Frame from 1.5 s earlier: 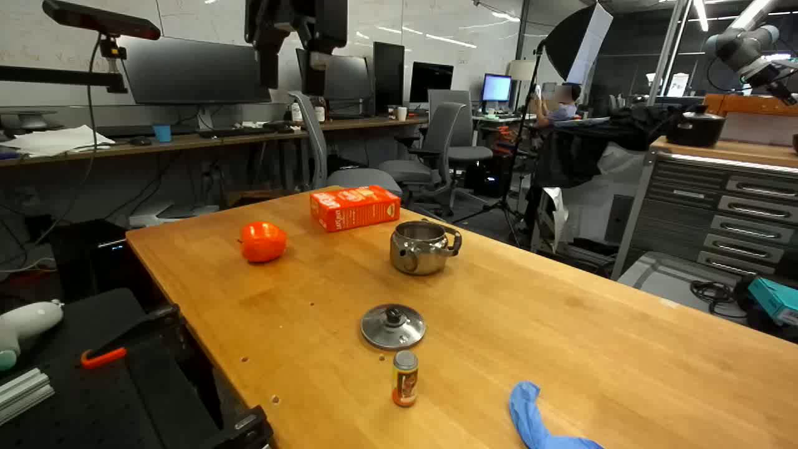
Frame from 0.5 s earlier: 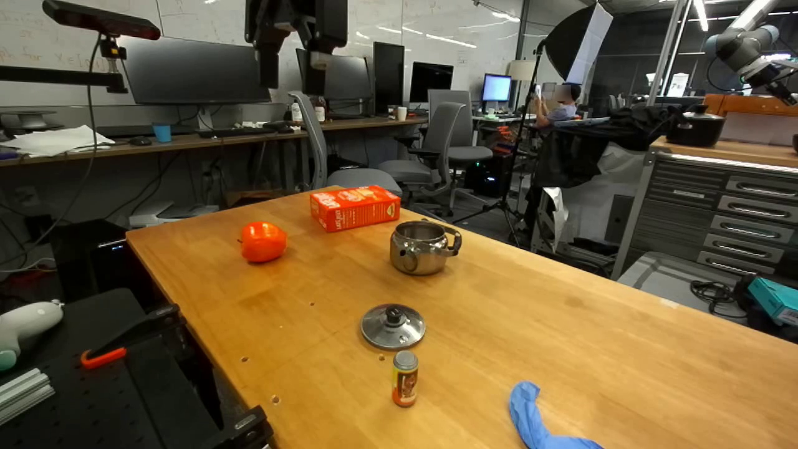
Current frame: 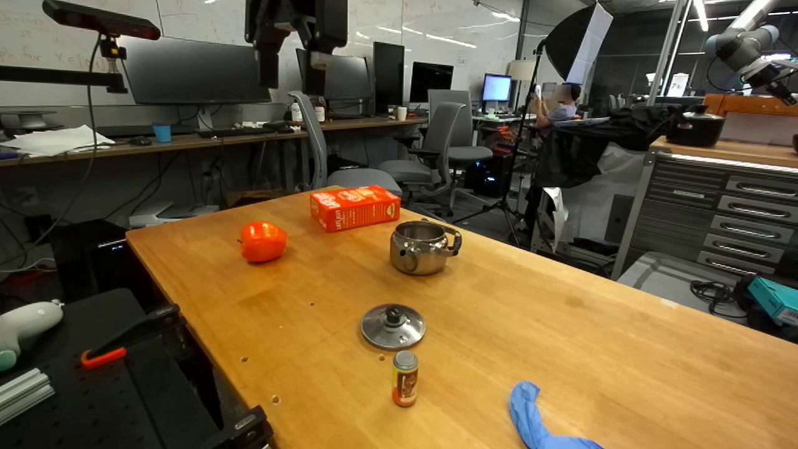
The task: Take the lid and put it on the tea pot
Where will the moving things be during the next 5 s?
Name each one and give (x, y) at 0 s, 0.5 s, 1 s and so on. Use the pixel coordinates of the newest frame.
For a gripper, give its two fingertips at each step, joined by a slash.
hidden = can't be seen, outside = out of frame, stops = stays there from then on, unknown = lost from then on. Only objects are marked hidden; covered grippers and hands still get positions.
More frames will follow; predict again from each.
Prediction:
gripper: (314, 95)/(271, 89) (314, 95)/(271, 89) (314, 95)/(271, 89) (314, 95)/(271, 89) (321, 108)/(281, 101) (370, 131)/(332, 121) (396, 171)/(359, 159) (406, 209)/(369, 195) (416, 240)/(377, 222) (422, 279)/(383, 256) (423, 305)/(382, 280)

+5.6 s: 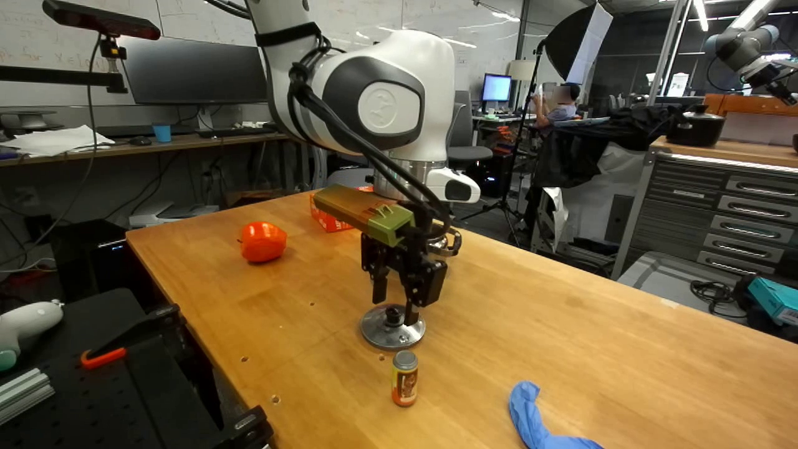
metal lid with black knob: (393, 326) (393, 326) (395, 324) (404, 306) (408, 277) (404, 234) (407, 208) (410, 200) (418, 204) (420, 217) (422, 223)
gripper: (410, 322)/(379, 302) (398, 320)/(386, 312) (400, 318)/(388, 309) (410, 300)/(397, 292) (413, 271)/(400, 264) (410, 230)/(398, 224) (412, 202)/(400, 197) (414, 195)/(404, 190) (423, 200)/(414, 195) (425, 214)/(416, 209) (427, 221)/(418, 216)

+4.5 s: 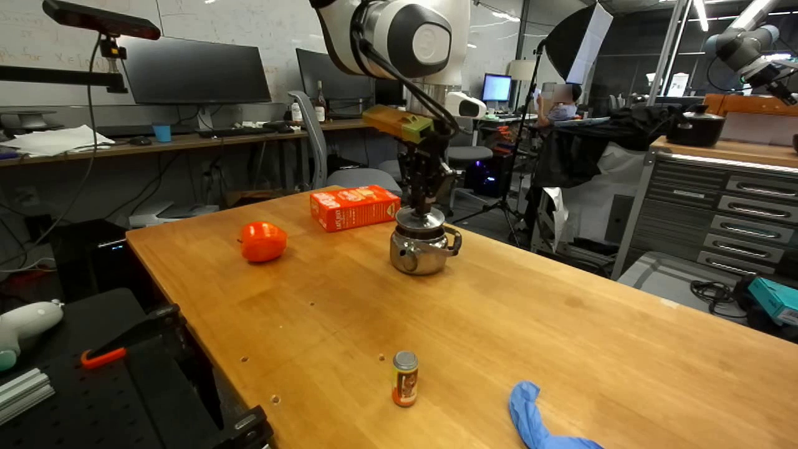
metal lid with black knob: (420, 217) (421, 223) (423, 228) (420, 233) (415, 241) (416, 242) (412, 239) (408, 232) (408, 230) (409, 235) (409, 241)
steel teapot: (423, 248) (423, 249) (424, 249) (421, 255) (416, 266) stops
gripper: (424, 213)/(416, 208) (427, 221)/(418, 216) (427, 224)/(417, 220) (424, 229)/(414, 225) (421, 237)/(409, 233) (422, 239)/(411, 234) (417, 238)/(406, 232) (412, 226)/(401, 220) (413, 226)/(402, 220) (414, 231)/(404, 225) (415, 239)/(404, 233)

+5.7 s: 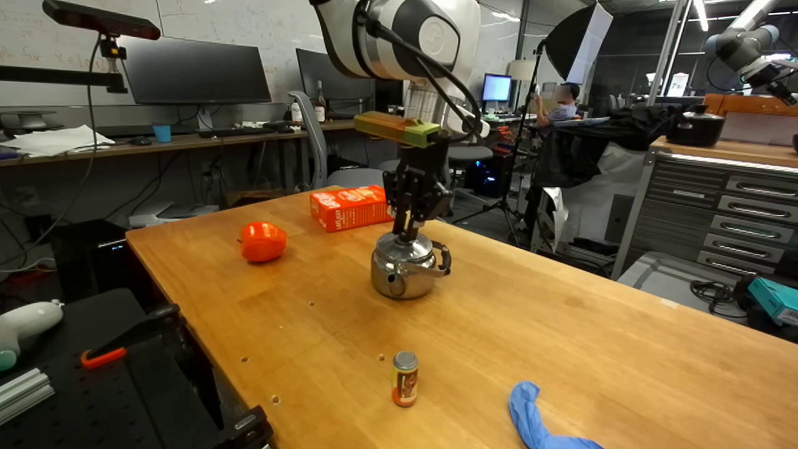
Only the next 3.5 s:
gripper: (410, 240)/(399, 235) (410, 242)/(399, 236) (412, 243)/(398, 237) (426, 235)/(392, 219) (426, 214)/(385, 199) (417, 199)/(375, 186) (407, 183)/(362, 172) (402, 179)/(353, 168)

